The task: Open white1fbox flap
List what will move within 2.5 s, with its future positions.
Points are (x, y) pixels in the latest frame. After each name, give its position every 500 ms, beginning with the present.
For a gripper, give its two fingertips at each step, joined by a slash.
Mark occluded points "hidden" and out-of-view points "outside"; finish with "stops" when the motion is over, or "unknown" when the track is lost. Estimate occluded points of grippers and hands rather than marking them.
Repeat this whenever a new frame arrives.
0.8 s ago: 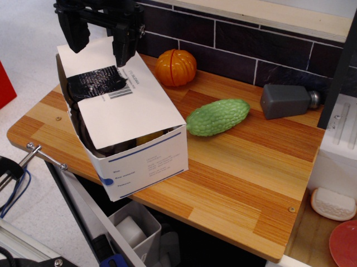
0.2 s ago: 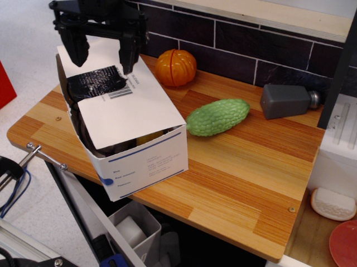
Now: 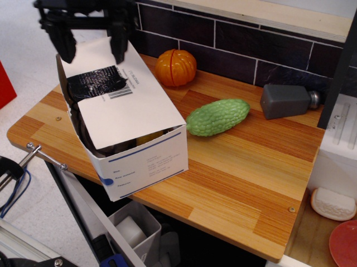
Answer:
black robot gripper: (69, 63)/(119, 64) (60, 77)/(109, 66) (63, 93)/(109, 76) (67, 100)/(111, 80) (70, 101)/(114, 81) (74, 97)/(117, 77)

